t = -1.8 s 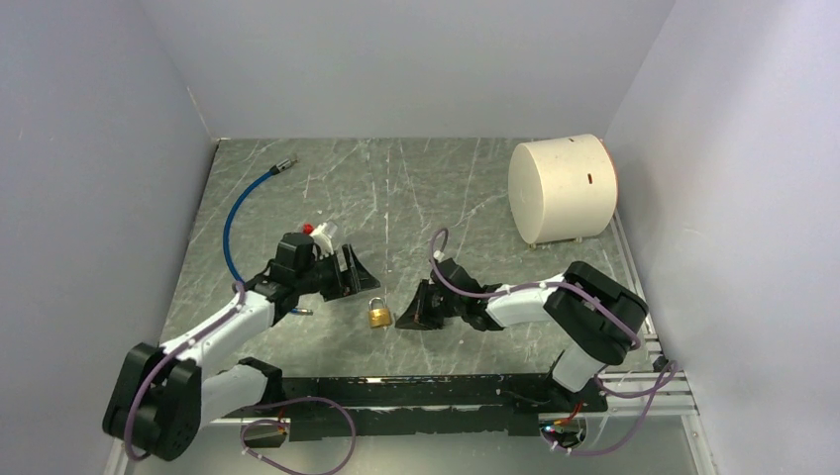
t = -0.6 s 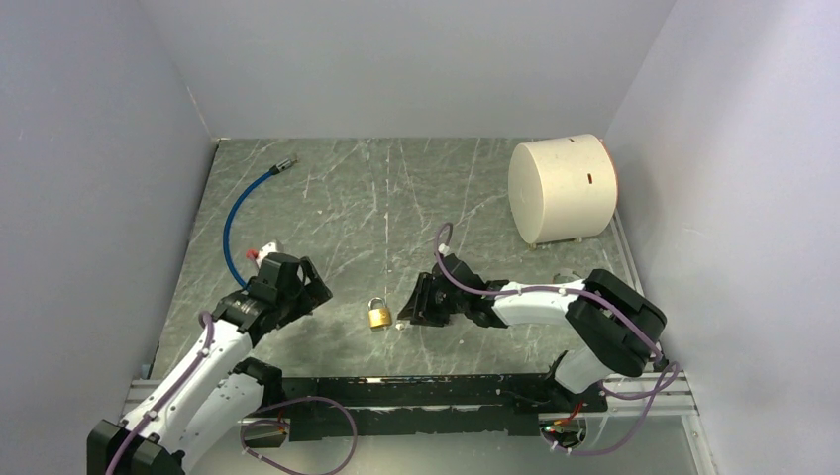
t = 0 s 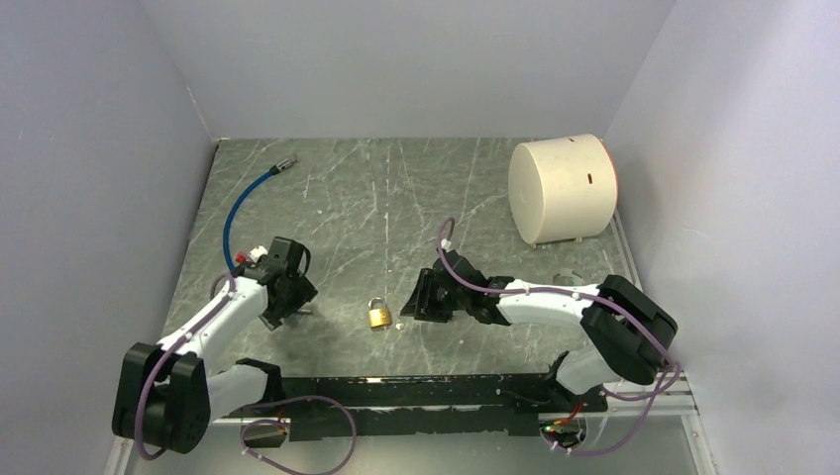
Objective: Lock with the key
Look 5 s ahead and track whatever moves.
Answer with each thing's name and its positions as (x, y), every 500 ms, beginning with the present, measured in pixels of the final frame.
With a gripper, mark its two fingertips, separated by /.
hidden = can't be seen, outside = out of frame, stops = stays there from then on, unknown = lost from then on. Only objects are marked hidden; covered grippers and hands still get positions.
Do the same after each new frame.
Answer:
blue cable lock: (255, 239) (257, 235) (263, 232) (286, 229) (297, 228) stops
small silver key: (294, 160) (296, 157) (297, 154) (295, 147) (294, 144) (294, 144) (294, 144) (294, 144) (294, 144) (293, 143) (278, 144)
robot's left gripper: (281, 321)/(306, 300) (286, 314)/(297, 304) (309, 302)/(310, 301) (349, 293)/(361, 281) (320, 269)/(350, 248) (261, 195)/(295, 188) (249, 177)/(281, 178) (257, 178)/(286, 179) (257, 177)/(284, 179) (264, 177)/(278, 178) (263, 179)/(264, 179)
robot's right gripper: (403, 312)/(414, 315) (404, 313)/(416, 317) (405, 314)/(416, 317) (406, 315)/(418, 318) (404, 312)/(416, 316) (403, 305)/(419, 308) (405, 297)/(424, 298) (403, 295)/(420, 294) stops

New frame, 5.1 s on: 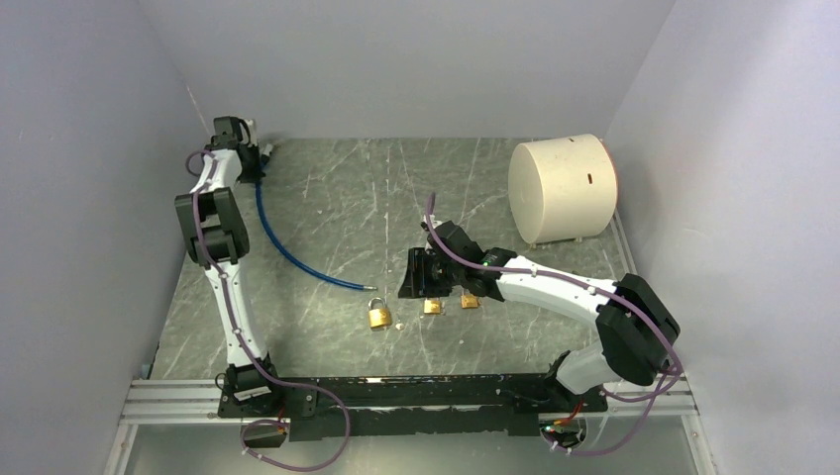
blue cable lock: (297, 228) (320, 241) (340, 247) (356, 250) (366, 252) stops
small silver key: (273, 144) (255, 168) (271, 187) (290, 193) (302, 197) (302, 197) (302, 197) (302, 197) (303, 198) hidden hidden
robot's left gripper: (258, 182)/(259, 182) (261, 210)/(261, 209) (290, 228)/(290, 227) (313, 245)/(320, 237) (298, 266)/(319, 245) (260, 265)/(287, 243) (245, 281)/(273, 255) (240, 283)/(269, 257) (257, 286)/(285, 259) (273, 272)/(294, 244) (301, 255)/(312, 228)
robot's right gripper: (400, 294)/(415, 294) (397, 293)/(412, 294) (400, 296)/(417, 297) (392, 286)/(410, 287) (367, 264)/(387, 261) (341, 260)/(358, 252) (331, 268)/(344, 258) (334, 269)/(342, 261) (335, 264)/(336, 263) stops

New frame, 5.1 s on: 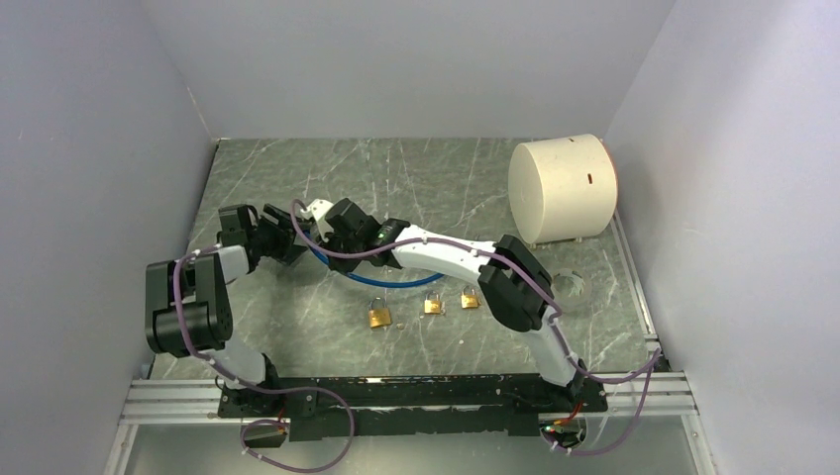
blue cable lock: (367, 256) (367, 256) (367, 257) (367, 254) (368, 253) (369, 253) (369, 253) (371, 245) (367, 235) stops
small silver key: hidden hidden hidden (307, 193) (308, 193) (309, 193) (310, 194) (311, 176) (307, 158) stops
robot's left gripper: (305, 246)/(313, 223) (311, 233)/(313, 222) (313, 224)/(314, 217) (312, 212)/(313, 203) (318, 218)/(319, 212) (321, 220)/(321, 213) (324, 218)/(324, 217) (318, 205)/(319, 203) (311, 180)/(311, 178) stops
robot's right gripper: (333, 266)/(334, 265) (332, 266)/(332, 265) (333, 266)/(334, 265) (334, 263)/(334, 262) (332, 257)/(333, 257) (333, 264)/(334, 263) (332, 263)/(333, 262) (347, 255)/(358, 247) (416, 251)/(439, 254) (418, 258)/(437, 269) (426, 262)/(440, 274)

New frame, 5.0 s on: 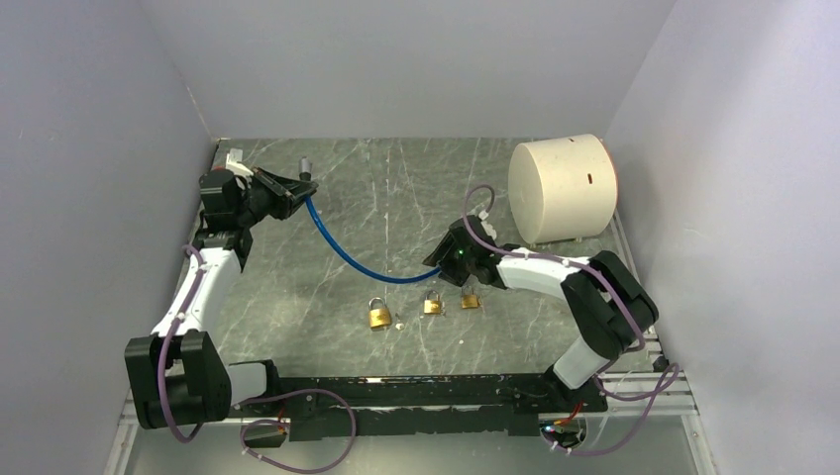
blue cable lock: (366, 235) (366, 237) (366, 246) (365, 254) (359, 263) (353, 271) (347, 279) (348, 282) (349, 284) stops
small silver key: (304, 159) (304, 167) (324, 173) (343, 180) (350, 187) (356, 195) (362, 203) (365, 205) (368, 207) stops
robot's left gripper: (314, 186)/(315, 184) (314, 194)/(315, 193) (320, 211)/(321, 210) (332, 219)/(333, 219) (332, 220)/(333, 220) (337, 235)/(338, 235) (338, 240)/(339, 240) (344, 242)/(345, 243) (347, 245)/(348, 246) (350, 249)/(351, 250) (354, 248)/(355, 249)
robot's right gripper: (426, 262)/(440, 274) (431, 258)/(434, 261) (427, 234)/(428, 235) (414, 240)/(415, 240) (388, 267)/(388, 267) (381, 273)/(382, 272) (380, 272)/(380, 272) (379, 275)/(380, 275) (380, 279)/(381, 279) (384, 280)/(385, 280) (388, 278)/(389, 277)

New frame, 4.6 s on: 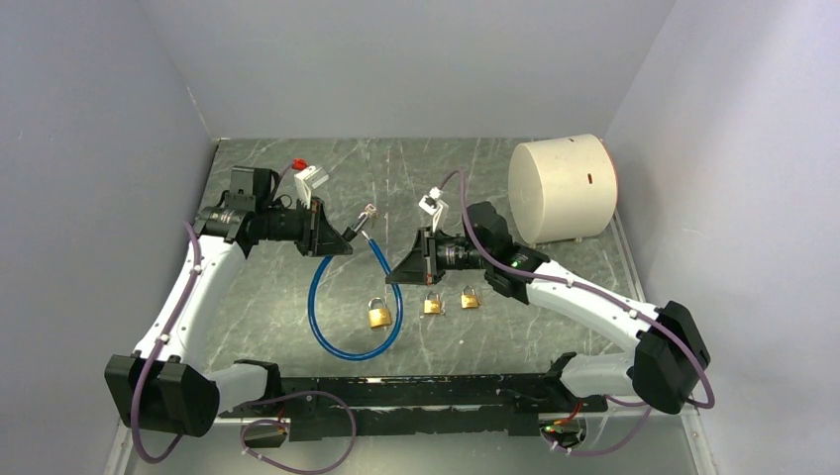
blue cable lock: (354, 285) (354, 285) (357, 287) (361, 289) (367, 289) (376, 290) (377, 289) (376, 287) (375, 286) (372, 291) (368, 296)
small silver key: (371, 209) (373, 207) (379, 212) (383, 217) (382, 218) (383, 219) (389, 220) (387, 219) (385, 218) (383, 223) (382, 228)
robot's left gripper: (351, 249)/(353, 250) (354, 248)/(355, 249) (359, 249)/(361, 250) (361, 258)/(362, 259) (364, 264)/(365, 265) (371, 268)/(372, 269) (370, 261)/(372, 264) (373, 255)/(379, 261) (377, 258)/(381, 262) (371, 264)/(375, 268) (370, 266)/(375, 270)

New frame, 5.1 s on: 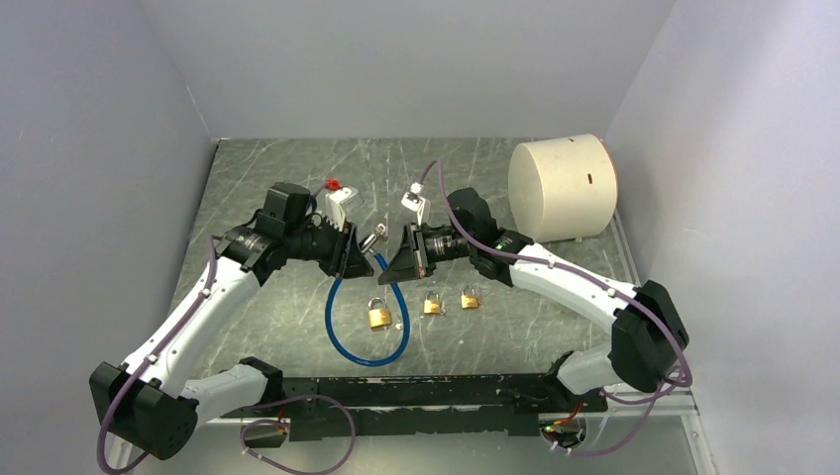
blue cable lock: (367, 297) (372, 298) (377, 299) (379, 301) (380, 305) (380, 311) (380, 314) (382, 318) (385, 318) (386, 315) (415, 323)
small silver key: (382, 228) (384, 230) (387, 232) (388, 234) (391, 238) (392, 245) (392, 248) (395, 252) (402, 262) (408, 274) (407, 272)
robot's left gripper: (370, 268)/(375, 272) (371, 270)/(376, 274) (375, 273)/(379, 277) (375, 274)/(380, 278) (378, 278)/(382, 282) (379, 285)/(382, 289) (380, 287)/(382, 291) (382, 291)/(384, 295) (389, 298)/(388, 302) (389, 306)/(387, 308) (380, 290)/(377, 293)
robot's right gripper: (379, 280)/(380, 280) (379, 283)/(382, 282) (378, 277)/(383, 276) (383, 272)/(391, 270) (397, 257)/(403, 255) (396, 242)/(401, 241) (391, 246)/(392, 246) (393, 250)/(393, 250) (405, 261)/(405, 261) (412, 274)/(412, 274) (412, 277)/(412, 268)

